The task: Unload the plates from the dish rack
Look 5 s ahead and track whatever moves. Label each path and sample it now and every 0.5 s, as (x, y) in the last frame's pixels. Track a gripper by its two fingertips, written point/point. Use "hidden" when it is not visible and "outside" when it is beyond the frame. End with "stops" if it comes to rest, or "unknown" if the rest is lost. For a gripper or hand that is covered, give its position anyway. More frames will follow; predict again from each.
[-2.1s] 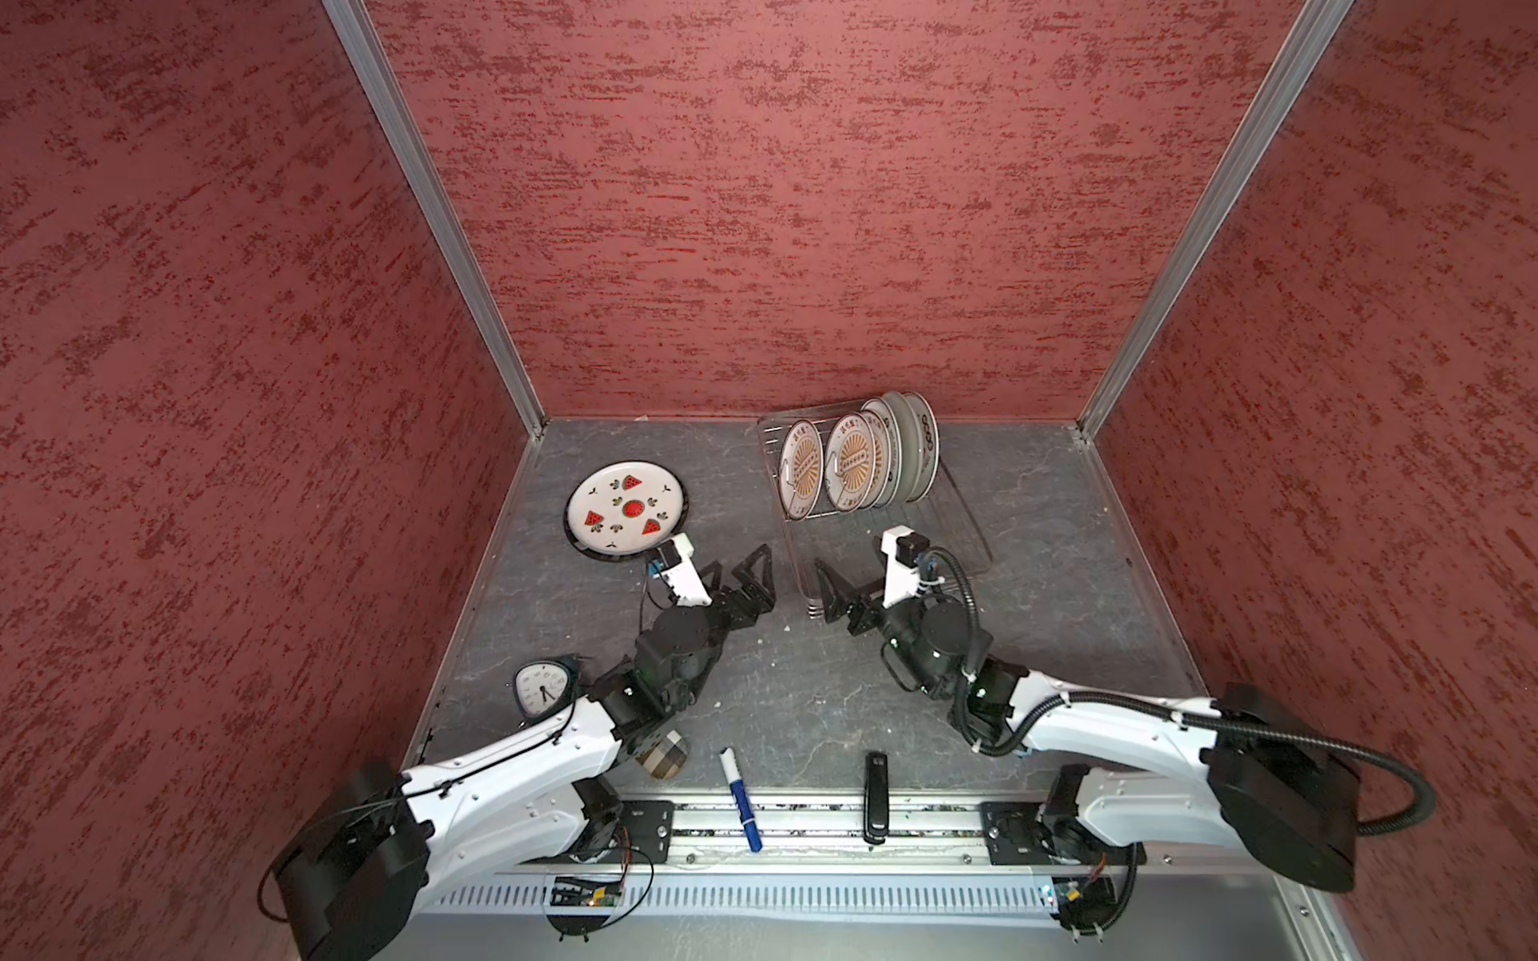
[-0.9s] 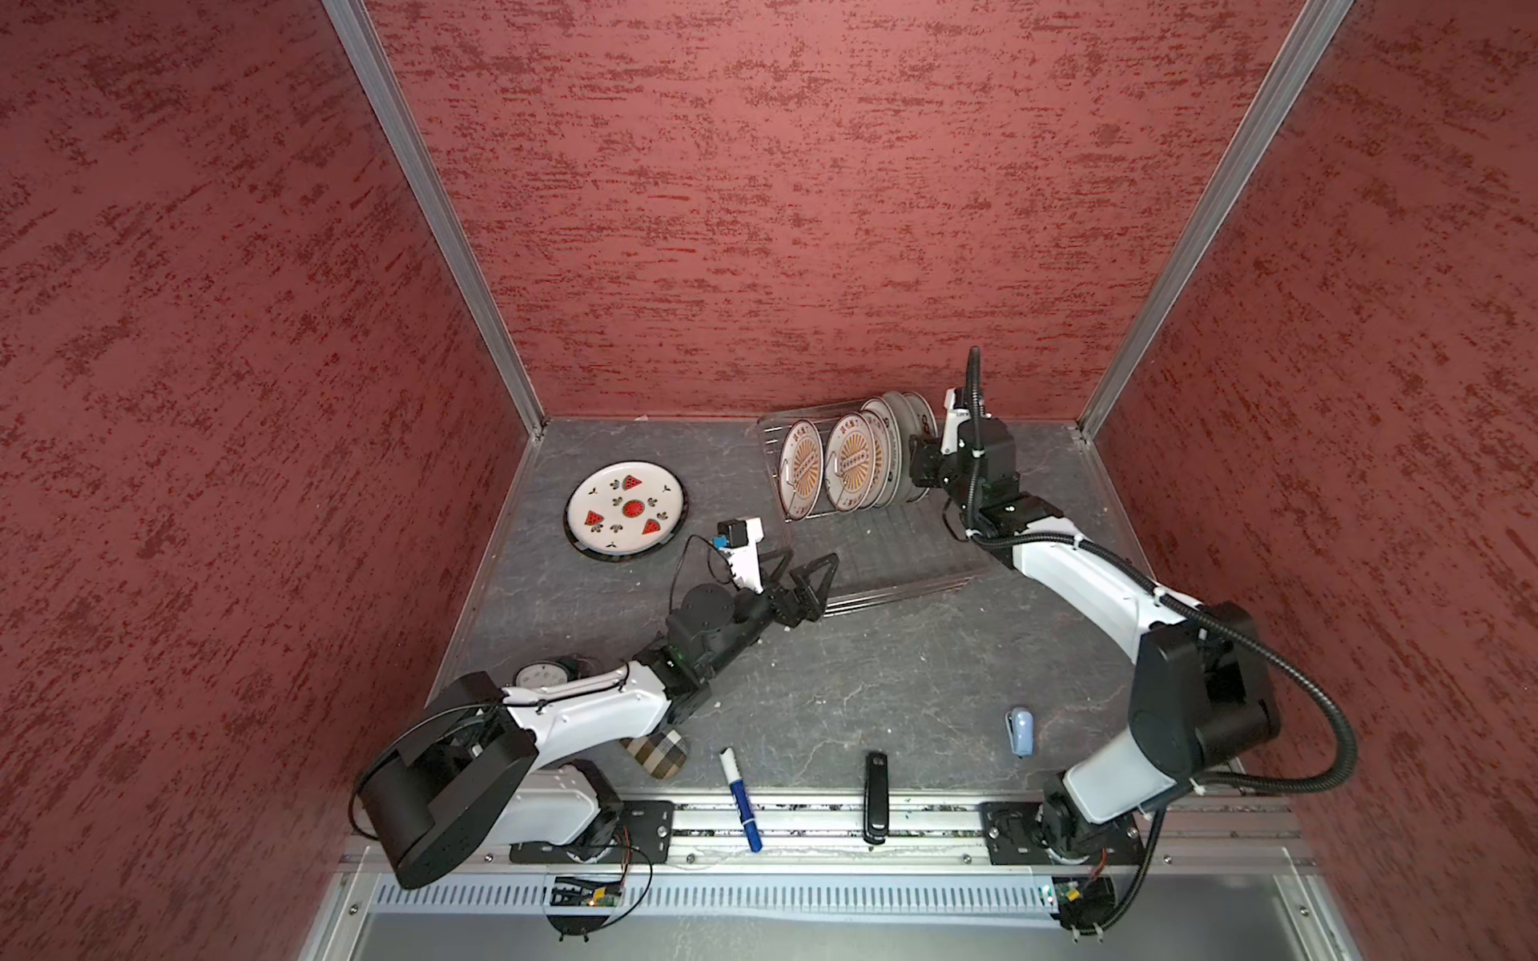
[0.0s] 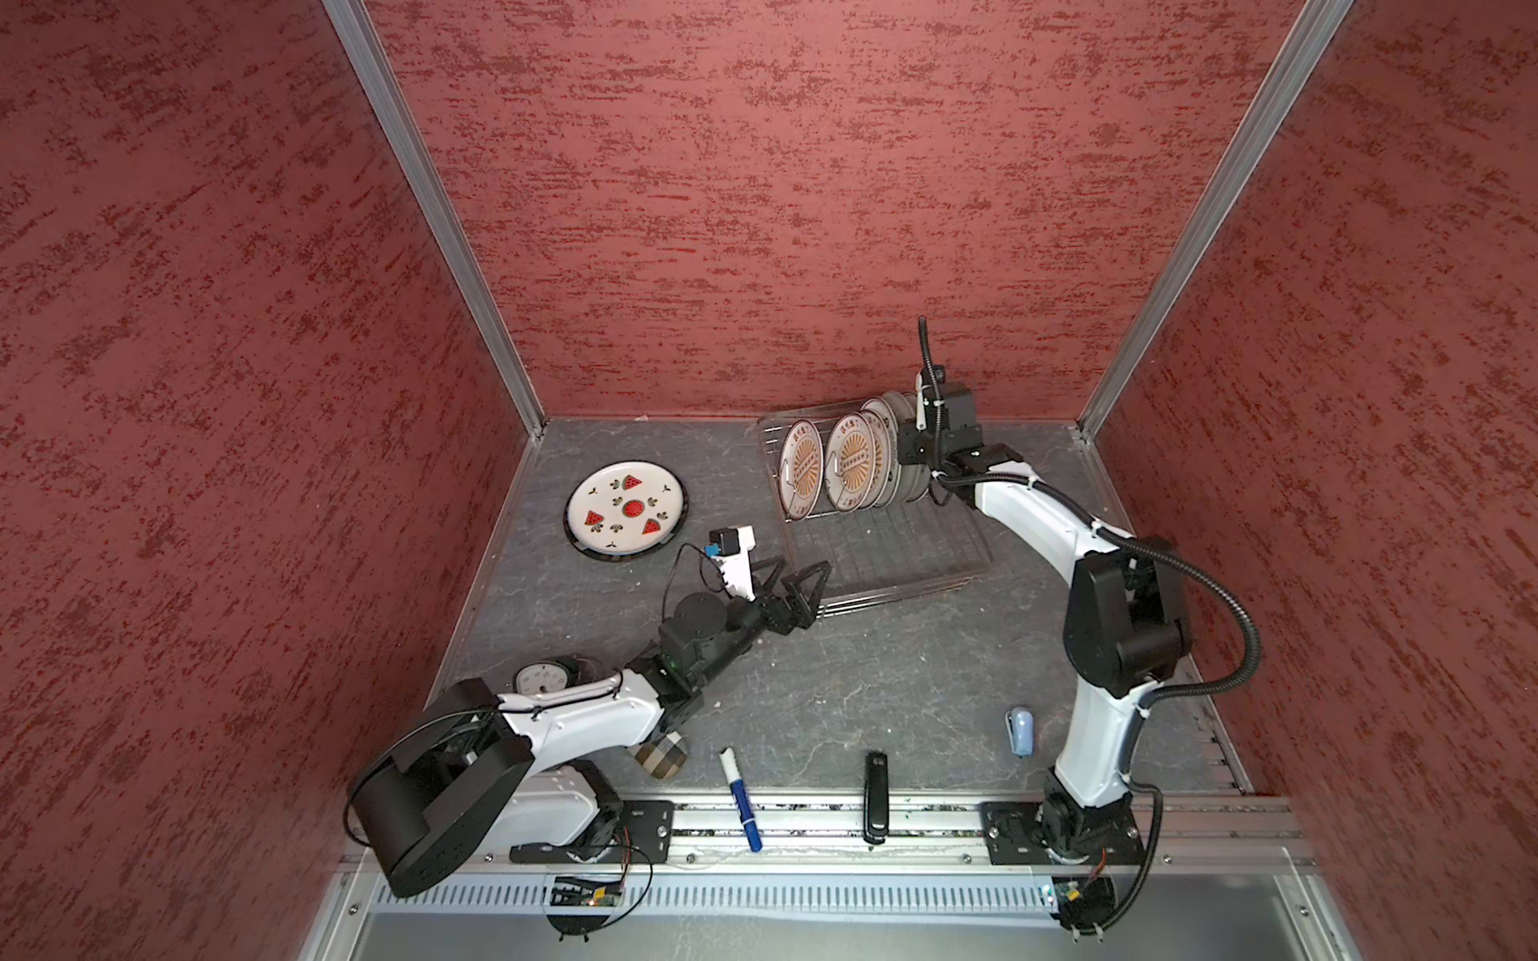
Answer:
plain pale green plate: (901, 449) (901, 449) (901, 449) (905, 449) (914, 453) (923, 464) (892, 531) (827, 557) (805, 572) stops
robot's left gripper: (786, 558)/(827, 566) (781, 559)/(823, 565) (772, 560)/(814, 563) (767, 564)/(808, 565) (765, 557)/(804, 559) (749, 556)/(789, 558) (720, 557)/(756, 561) (740, 568)/(769, 580) (753, 578)/(765, 583) stops
robot's right gripper: (909, 429)/(923, 428) (907, 434)/(919, 434) (906, 435)/(913, 434) (913, 443)/(920, 442) (937, 441)/(945, 440) (954, 458)/(963, 458) (928, 509)/(935, 507) (871, 528)/(875, 526) (850, 540)/(853, 539) stops

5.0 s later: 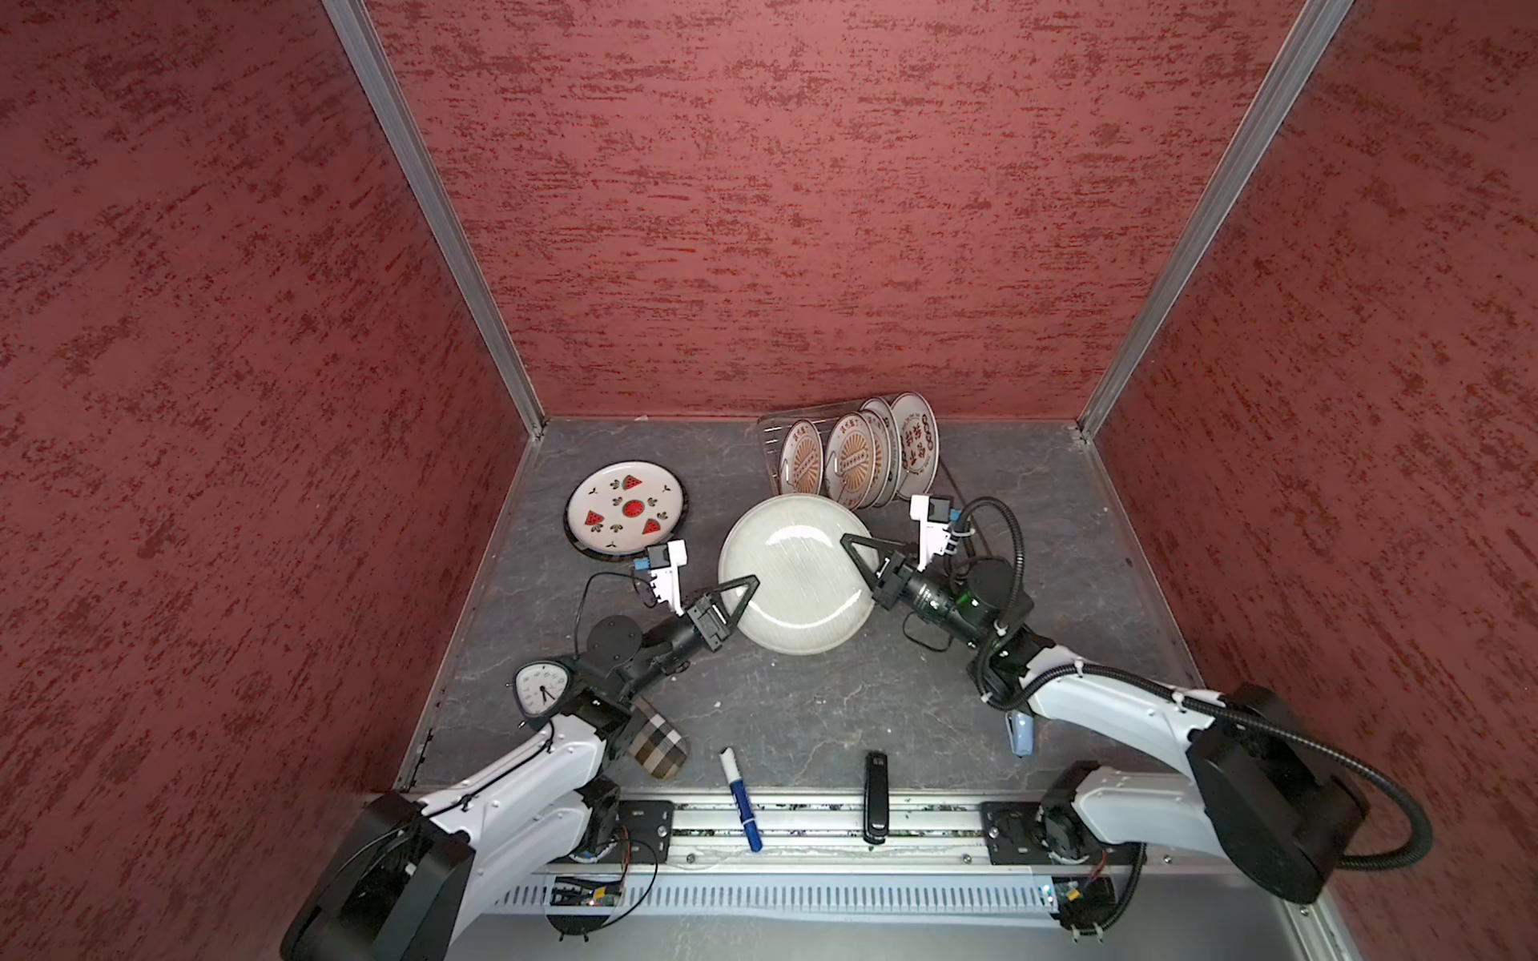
plain pale green plate: (795, 574) (793, 582) (791, 590) (770, 584) (737, 569) (700, 547) (663, 526) (637, 517) (622, 517) stops
robot's left gripper: (756, 582)/(758, 582) (757, 595)/(759, 595) (749, 598)/(751, 597) (727, 595)/(730, 594) (709, 590)/(711, 588) (666, 571)/(669, 569) (634, 549)/(636, 545) (608, 545)/(610, 540) (597, 542)/(599, 537) stops
robot's right gripper: (842, 539)/(844, 537) (823, 543)/(842, 532) (817, 544)/(842, 532) (823, 541)/(852, 530) (821, 558)/(850, 539) (788, 577)/(819, 547) (733, 572)/(770, 540) (697, 555)/(736, 528) (679, 553)/(719, 529) stops

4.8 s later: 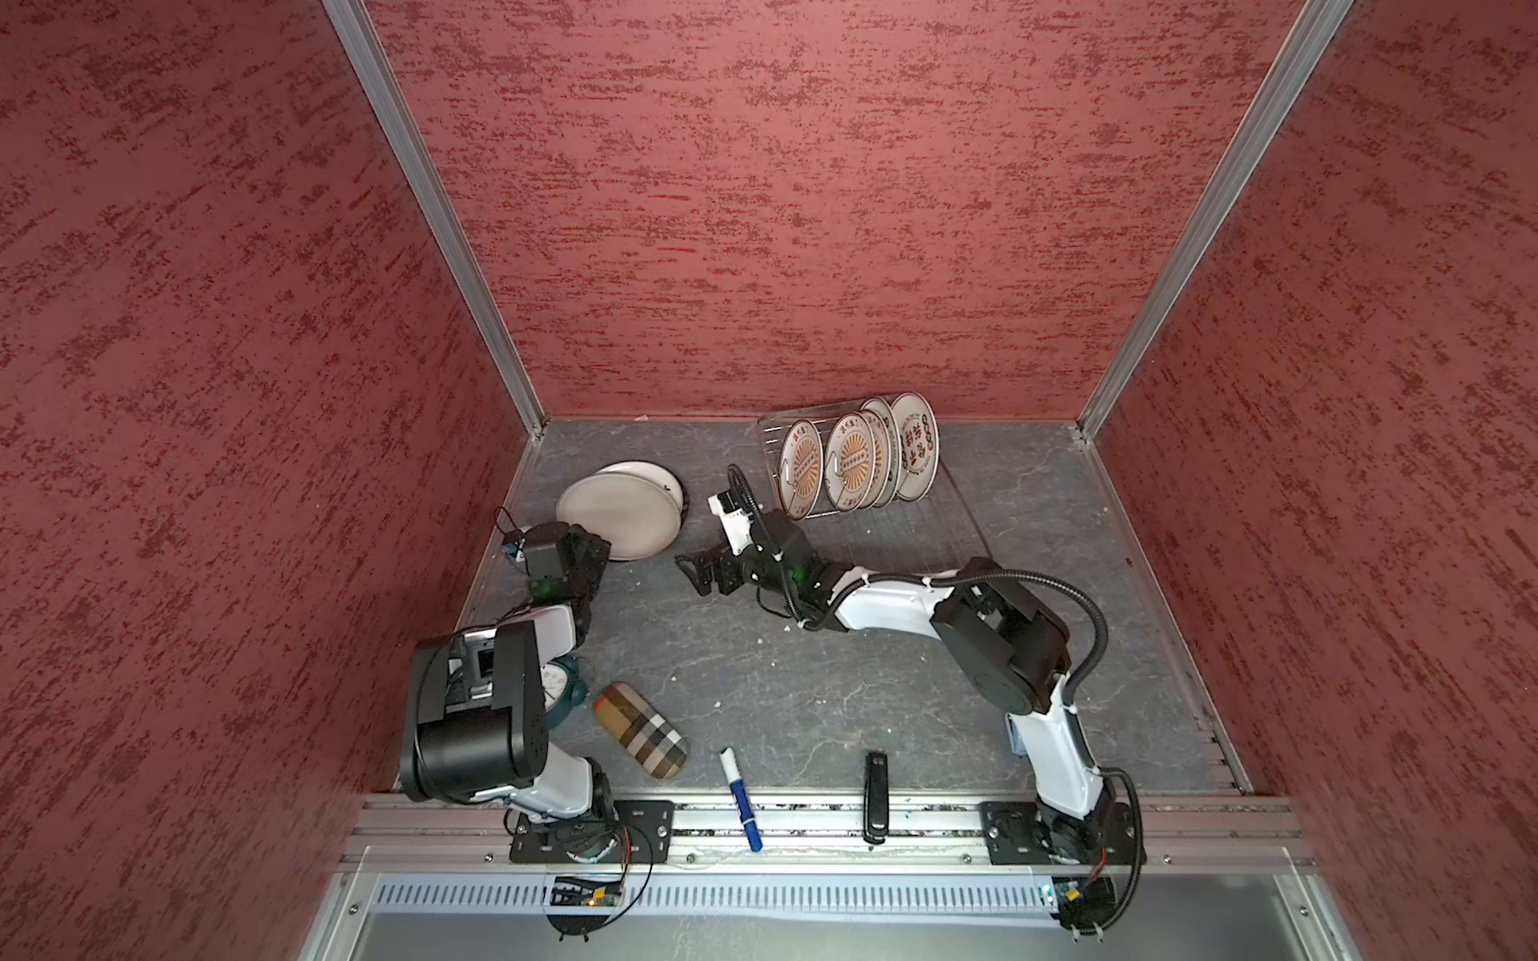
robot's left gripper: (595, 541)/(597, 536) (596, 534)/(598, 529) (595, 529)/(598, 518) (590, 540)/(596, 519) (581, 541)/(590, 514) (578, 548)/(589, 521) (569, 547)/(586, 508) (566, 547)/(591, 498) (656, 515)/(698, 500) (740, 554)/(782, 562) (743, 577)/(781, 590)
robot's right gripper: (678, 558)/(720, 533) (678, 558)/(720, 534) (678, 558)/(720, 534) (678, 558)/(720, 534) (678, 558)/(720, 534) (678, 558)/(720, 534) (679, 560)/(721, 535) (677, 559)/(719, 523) (780, 540)/(834, 510) (887, 485)/(945, 478) (902, 468)/(957, 468)

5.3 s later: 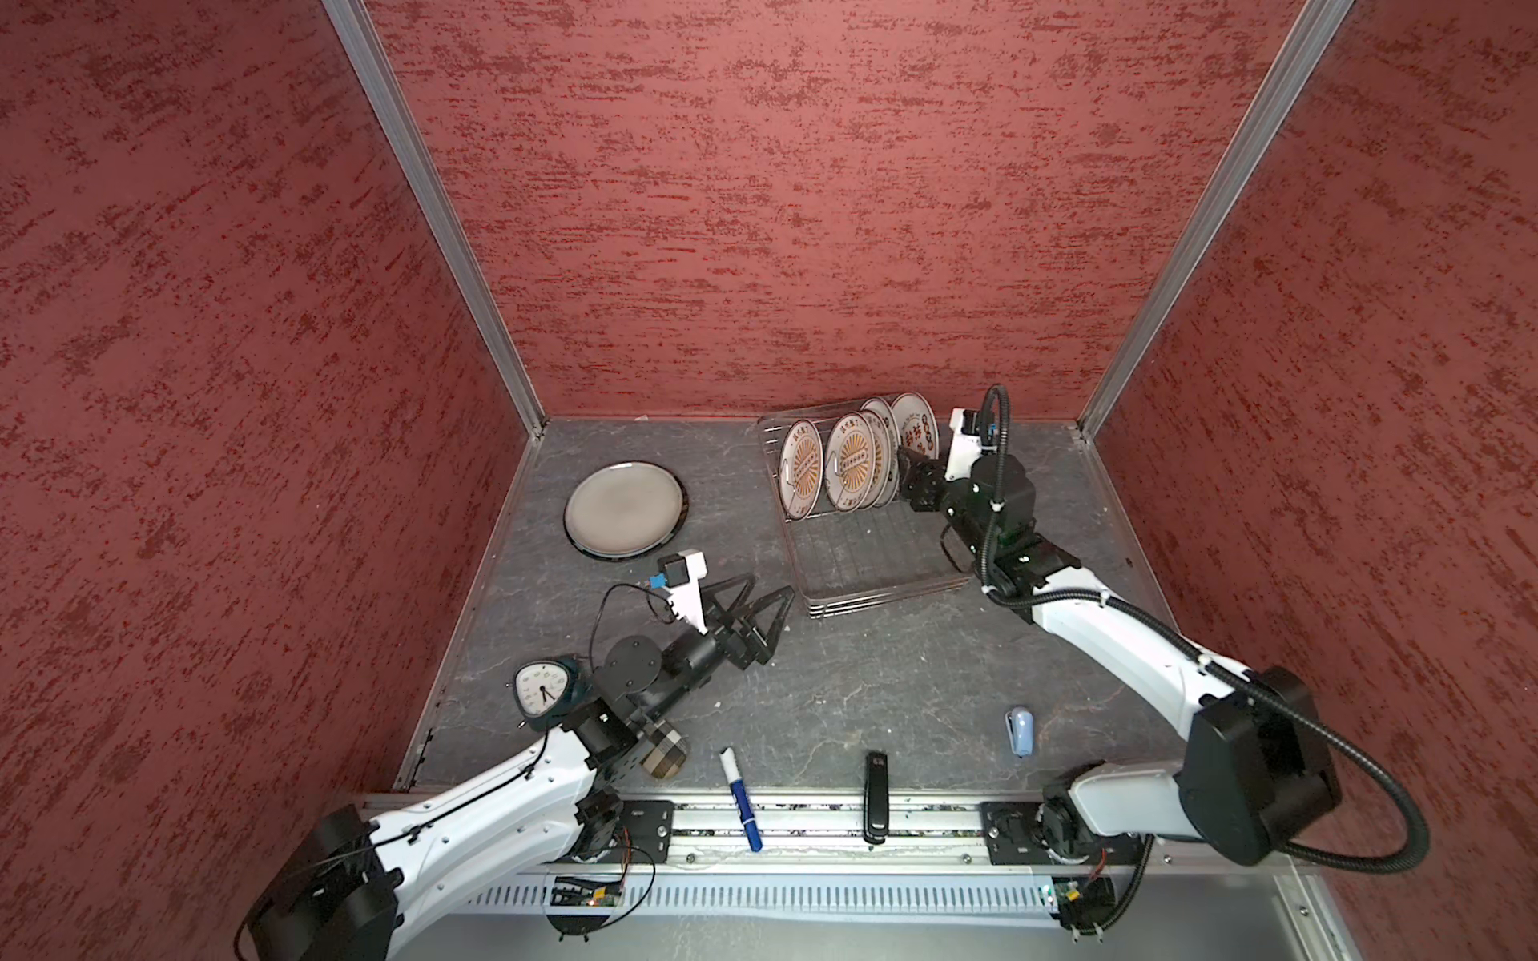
white plate with red characters: (882, 452) (882, 452) (882, 452) (882, 452) (882, 452) (884, 449) (896, 431) (919, 438) (943, 463) (895, 518) (862, 558)
robot's right gripper: (900, 450)/(939, 450) (892, 428)/(922, 428) (897, 434)/(918, 433) (898, 439)/(910, 438) (899, 438)/(906, 438) (907, 438)/(911, 438) (920, 425)/(924, 425) (947, 430)/(952, 430) (988, 473)/(993, 473) (934, 531)/(937, 530) (909, 565)/(910, 564)

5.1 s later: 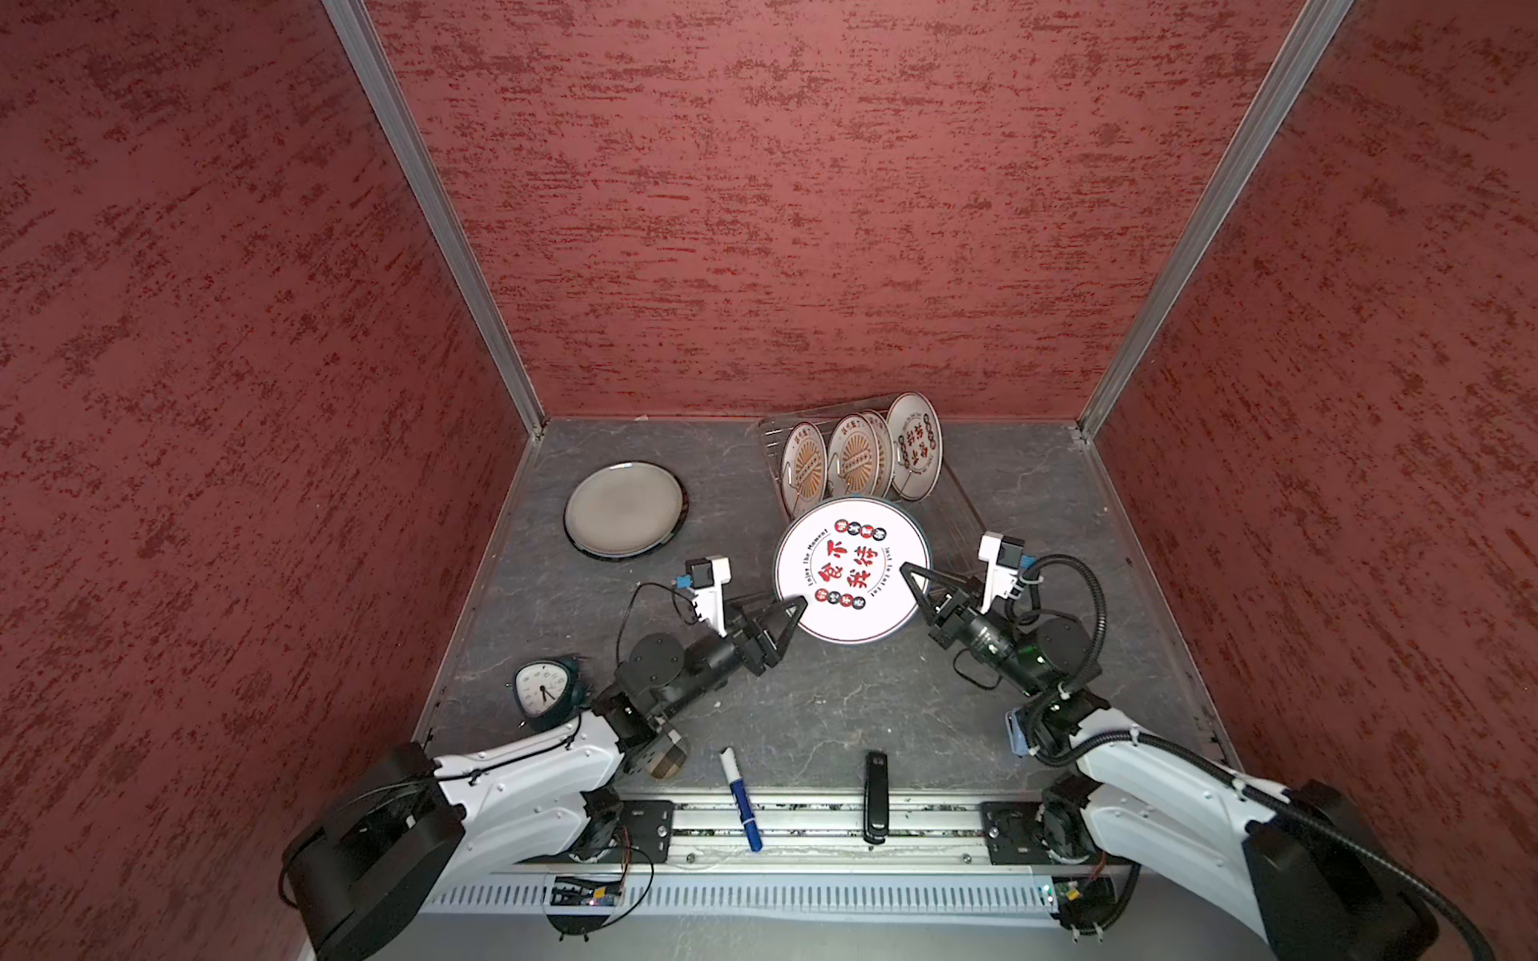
white plate with red characters: (853, 569) (841, 575) (836, 577) (832, 574) (806, 568) (763, 565) (722, 566) (705, 591) (717, 593) (728, 595) (729, 596)
robot's left gripper: (785, 592)/(805, 602) (799, 592)/(803, 594) (800, 592)/(802, 593) (798, 593)/(801, 593) (774, 591)/(776, 592) (738, 591)/(740, 590) (699, 596)/(701, 594) (686, 624)/(688, 621) (698, 634)/(700, 630) (713, 627)/(715, 619) (706, 631)/(712, 606)
robot's right gripper: (901, 568)/(902, 566) (887, 574)/(888, 573) (876, 569)/(879, 565) (854, 582)/(874, 557) (891, 575)/(916, 559) (864, 575)/(894, 553) (811, 583)/(854, 554) (762, 586)/(808, 551) (758, 598)/(803, 562) stops

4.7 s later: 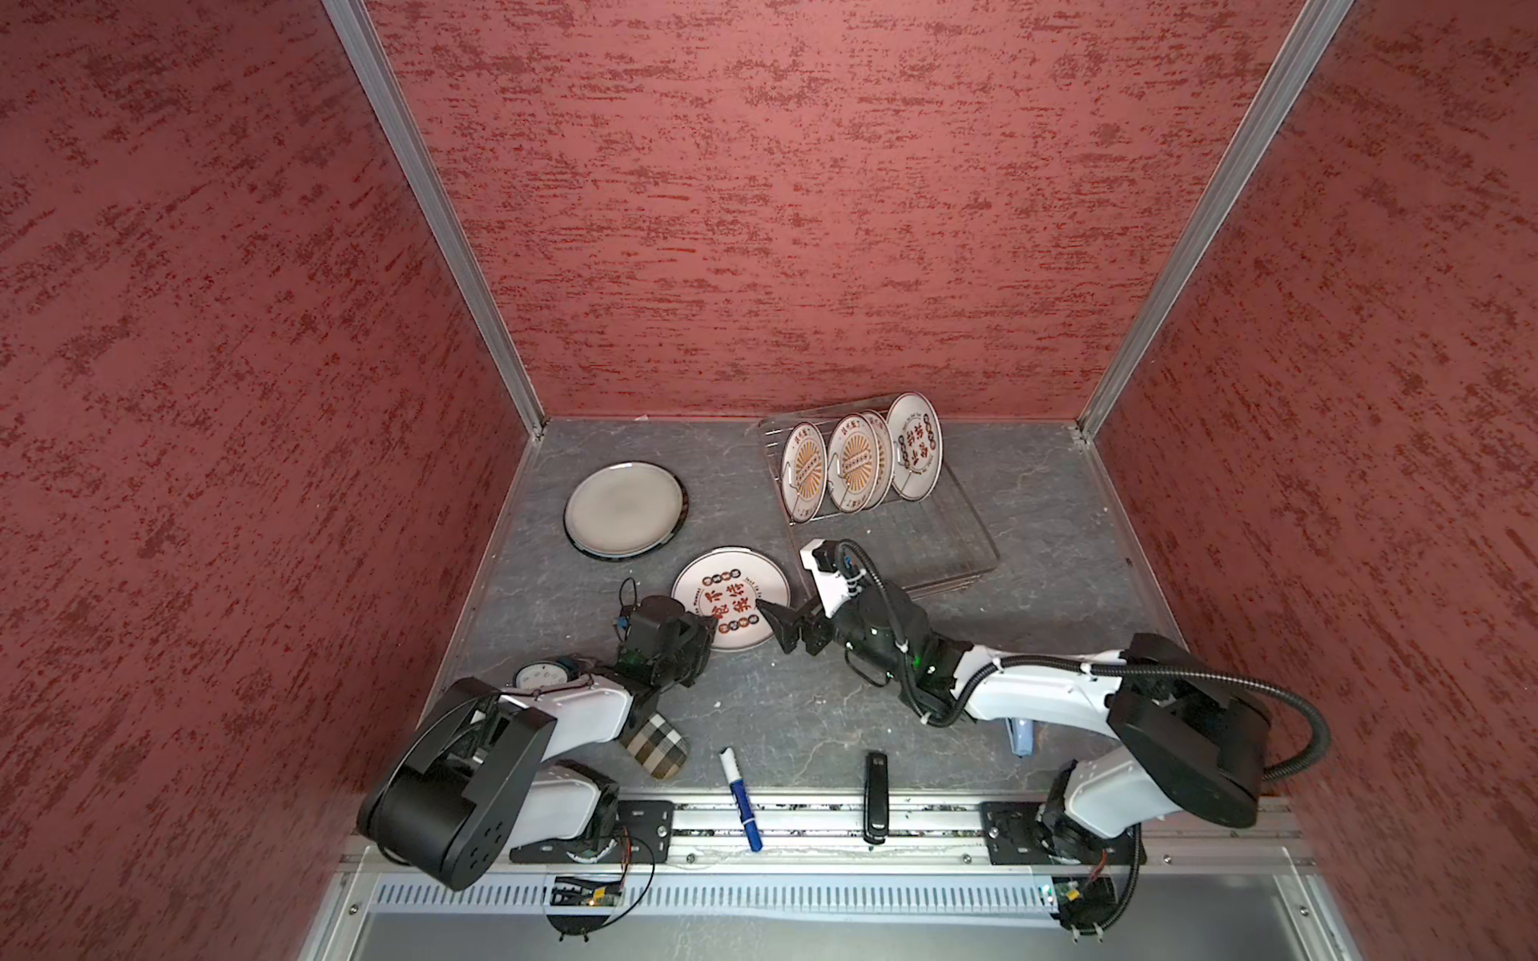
robot's left gripper: (712, 632)/(716, 620) (700, 631)/(708, 604) (683, 633)/(691, 600) (660, 637)/(673, 586) (662, 622)/(687, 581) (705, 589)/(741, 581) (743, 591)/(777, 601) (758, 594)/(792, 613) (771, 591)/(804, 613) stops
robot's right gripper: (757, 603)/(801, 567) (756, 604)/(800, 567) (756, 603)/(801, 567) (759, 595)/(805, 560) (801, 565)/(850, 541) (877, 523)/(927, 515) (925, 442)/(972, 447) (923, 431)/(961, 436) (925, 432)/(950, 433) stops

